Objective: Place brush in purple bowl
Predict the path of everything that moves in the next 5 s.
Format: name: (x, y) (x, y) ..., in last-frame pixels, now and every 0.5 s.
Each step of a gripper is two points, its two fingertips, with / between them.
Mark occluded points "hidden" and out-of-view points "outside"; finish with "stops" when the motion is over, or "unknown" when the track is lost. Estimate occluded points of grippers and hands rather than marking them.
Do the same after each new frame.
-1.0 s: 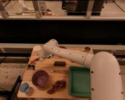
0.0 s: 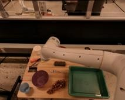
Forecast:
dark brush: (34, 67) (38, 70) (41, 73) (42, 74) (42, 75) (41, 75) (41, 76) (41, 77) stops
robot's right gripper: (41, 60)/(41, 59) (45, 62)/(45, 61) (47, 65)/(47, 64) (47, 67)/(47, 66) (47, 67)/(47, 66) (47, 67)/(46, 67) (46, 68)/(45, 67) (45, 68)/(45, 67) (45, 69)/(44, 68) (44, 70)/(44, 68) (48, 73)/(44, 64)

